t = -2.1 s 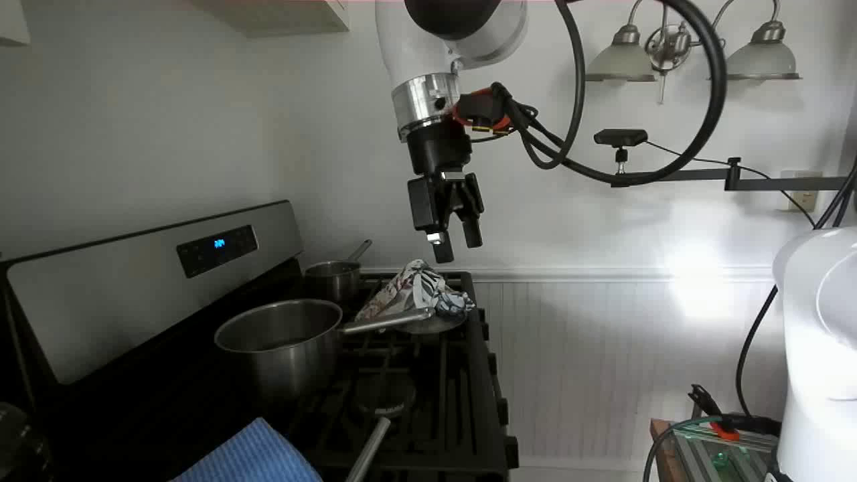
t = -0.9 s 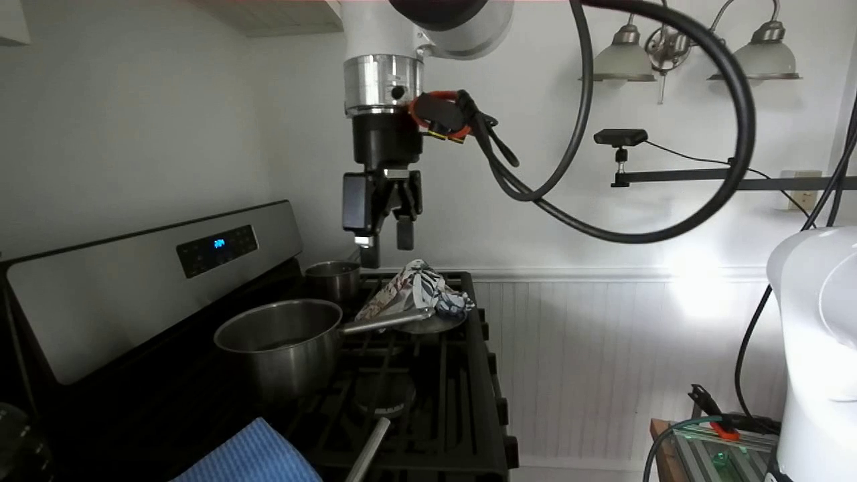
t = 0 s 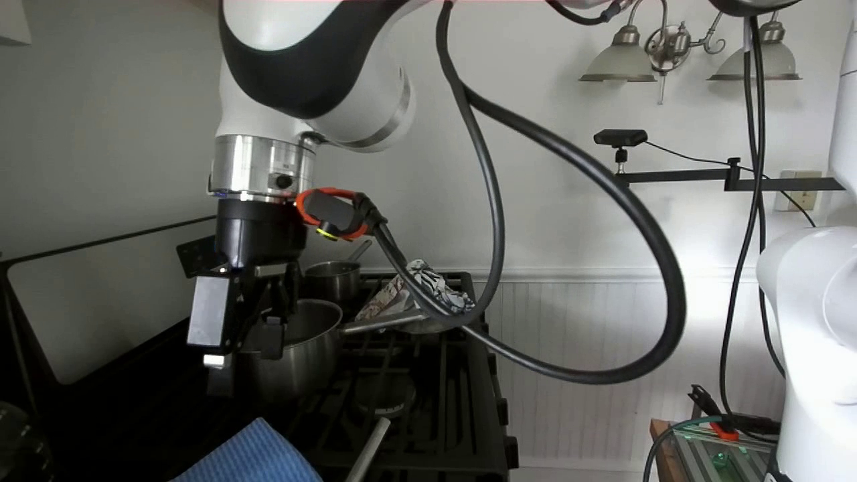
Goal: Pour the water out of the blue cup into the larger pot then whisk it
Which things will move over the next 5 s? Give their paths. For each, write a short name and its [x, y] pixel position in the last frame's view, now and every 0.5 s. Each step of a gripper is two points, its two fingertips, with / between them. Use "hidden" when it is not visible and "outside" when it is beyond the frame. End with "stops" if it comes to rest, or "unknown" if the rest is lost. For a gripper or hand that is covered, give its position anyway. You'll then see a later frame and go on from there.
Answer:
light blue cup: hidden hidden hidden hidden hidden [139, 458] [234, 377] [319, 285] [324, 245] [310, 236] [295, 230]
gripper: [273, 357]/[228, 391] [229, 417]/[171, 471] [190, 457]/outside outside outside outside [250, 330]/[249, 331] [327, 239]/[327, 240] [326, 209]/[326, 211] [310, 207]/[309, 209] [296, 203]/[295, 205]

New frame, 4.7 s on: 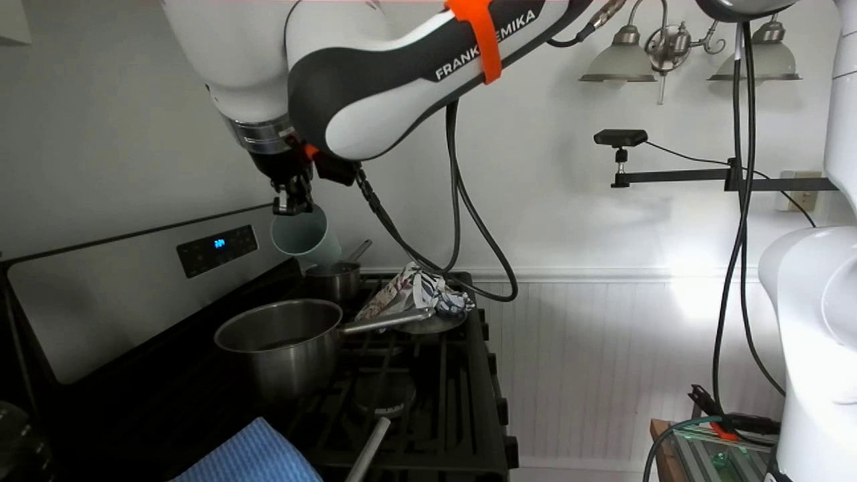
light blue cup: [305, 236] [290, 227] [279, 221] [274, 217] [279, 231] [255, 238] [223, 253] [180, 312] [150, 391] [99, 428] hidden
gripper: [306, 206]/[305, 208] [292, 201]/[291, 203] [280, 191]/[280, 193] [276, 188]/[275, 190] [289, 205]/[289, 207] [279, 211]/[277, 213] [247, 209]/[245, 211] [217, 259]/[214, 260] [206, 315]/[203, 316] [168, 348]/[164, 350] [93, 458]/[89, 462]

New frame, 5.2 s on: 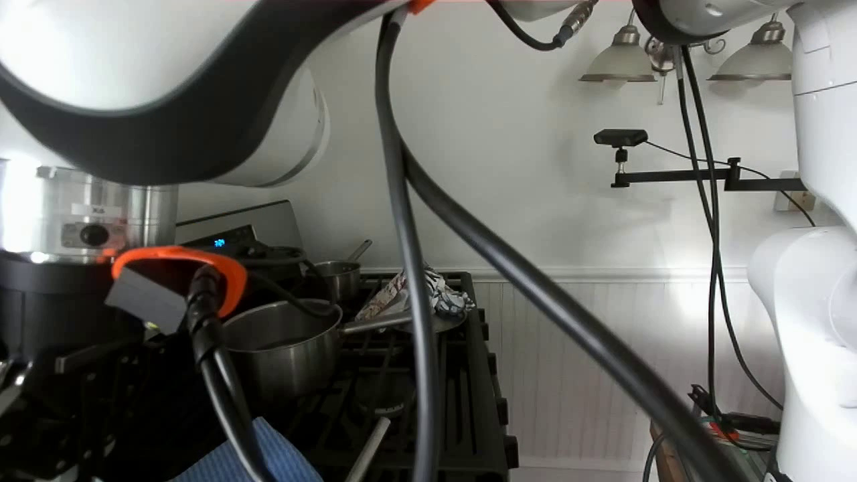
gripper: outside outside outside [197, 402]/[82, 473] [323, 393]/[240, 445] [396, 408]/[326, 450] [404, 421]/[334, 464] [403, 450]/outside [391, 466]/outside [388, 471]/outside outside

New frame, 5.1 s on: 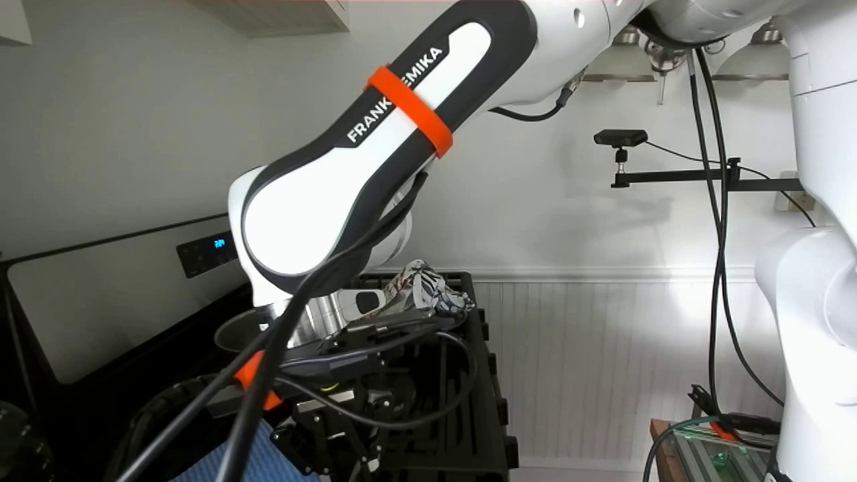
metal whisk: [359, 462] [349, 466] [340, 467] [349, 443] [364, 423] [360, 392] [343, 324] [326, 273] [309, 293] [295, 311] [294, 320]
gripper: outside outside [354, 476]/[336, 481] [366, 397]/[349, 401] [377, 369]/[360, 373] [384, 308]/[370, 310] [386, 229]/[374, 229] [369, 211]/[358, 209] [350, 235]/[341, 231] [341, 254]/[332, 250] [338, 266]/[329, 263]

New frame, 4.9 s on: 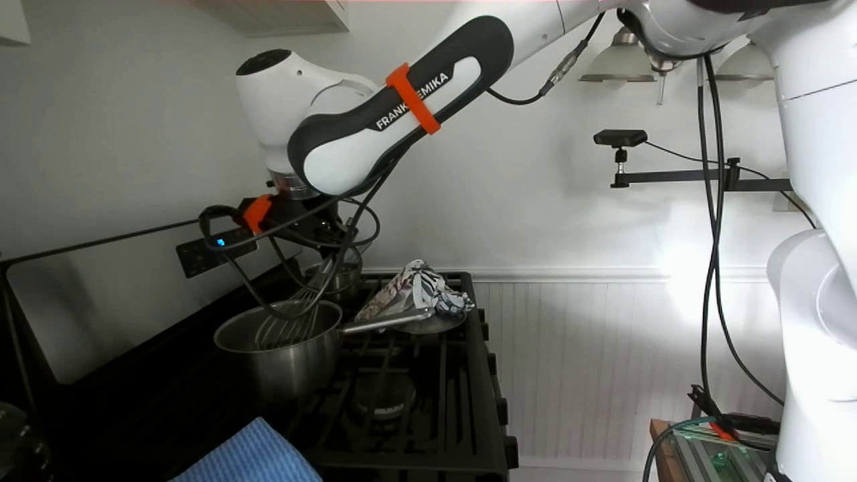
metal whisk: [295, 317] [291, 326] [278, 326] [283, 322] [283, 327] [294, 325] [291, 324] [281, 325] stops
gripper: [339, 263]/[330, 260] [333, 278]/[324, 276] [328, 278]/[318, 276] [332, 265]/[323, 263] [332, 279]/[322, 278] [338, 269]/[329, 268] [324, 275]/[315, 274] [322, 271]/[314, 269] [312, 276]/[302, 274] [323, 273]/[313, 272] [316, 267]/[307, 265]

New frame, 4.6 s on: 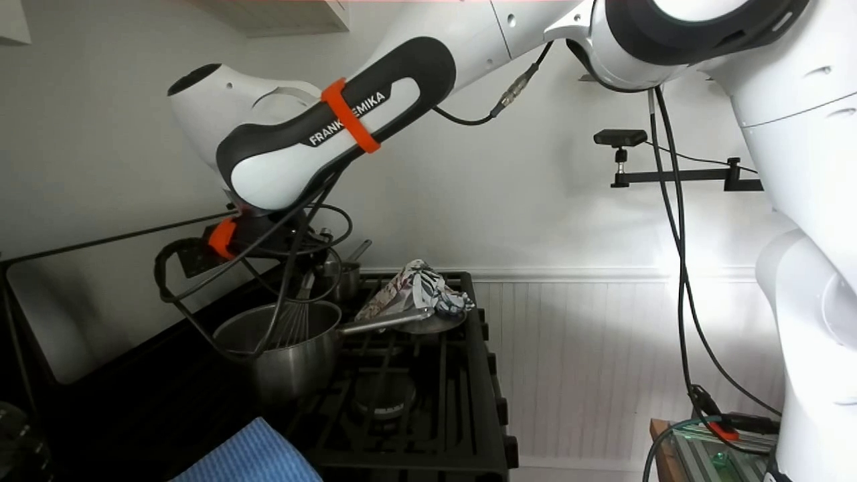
metal whisk: [289, 325] [280, 324] [270, 323] [264, 323] [270, 323] [277, 323] [287, 301] [285, 272] [286, 301] [338, 353] [347, 417]
gripper: [321, 275]/[311, 274] [318, 263]/[309, 261] [325, 274]/[317, 272] [318, 264]/[310, 261] [335, 267]/[326, 265] [325, 275]/[316, 273] [342, 244]/[333, 242] [350, 222]/[340, 219] [340, 247]/[328, 244] [359, 288]/[345, 289] [351, 350]/[335, 354]

